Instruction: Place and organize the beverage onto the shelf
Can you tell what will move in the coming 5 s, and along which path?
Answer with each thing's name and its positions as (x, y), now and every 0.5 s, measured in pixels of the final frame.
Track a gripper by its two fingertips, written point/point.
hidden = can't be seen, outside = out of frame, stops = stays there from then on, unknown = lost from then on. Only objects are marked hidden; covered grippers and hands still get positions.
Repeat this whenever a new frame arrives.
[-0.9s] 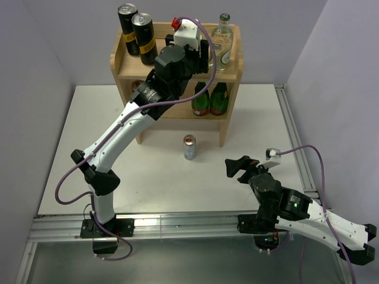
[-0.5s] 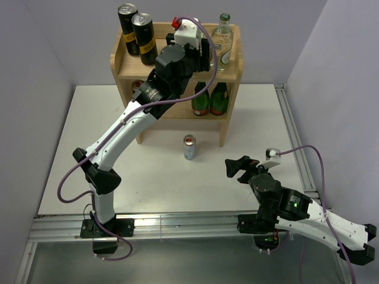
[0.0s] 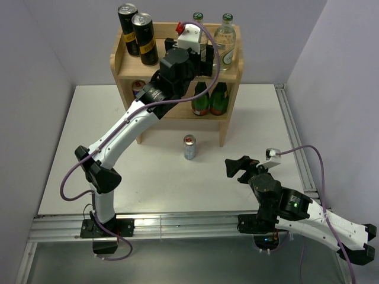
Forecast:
robot's left gripper: (185, 52)/(210, 56) (179, 62)/(205, 66) (175, 81)/(200, 86) (172, 157)/(191, 164) (186, 152)/(205, 158) (184, 144)/(203, 147) (185, 137)/(196, 139) (169, 135)/(181, 136) (158, 105)/(171, 104) (154, 95)/(167, 94) (154, 94)/(167, 92)

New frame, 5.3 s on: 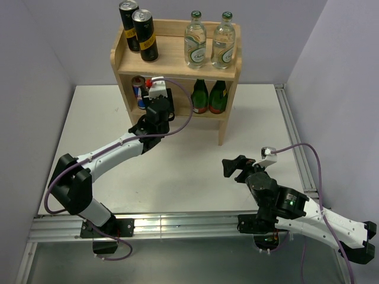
robot's left gripper: (152, 97)/(165, 95) (148, 97)/(163, 94) (145, 97)/(166, 93) (145, 99)/(165, 95) (145, 99)/(163, 95) (145, 97)/(162, 93) (146, 100)/(166, 95) (146, 105)/(166, 101) (137, 118)/(159, 114) (137, 124)/(161, 123) (107, 109)/(129, 107)
robot's right gripper: (223, 159)/(241, 162) (223, 159)/(241, 162) (223, 159)/(241, 162) (223, 159)/(241, 162) (223, 159)/(241, 162) (223, 159)/(241, 162) (223, 159)/(241, 162) (223, 159)/(241, 162) (223, 159)/(241, 162) (231, 126)/(250, 127) (248, 105)/(267, 104)

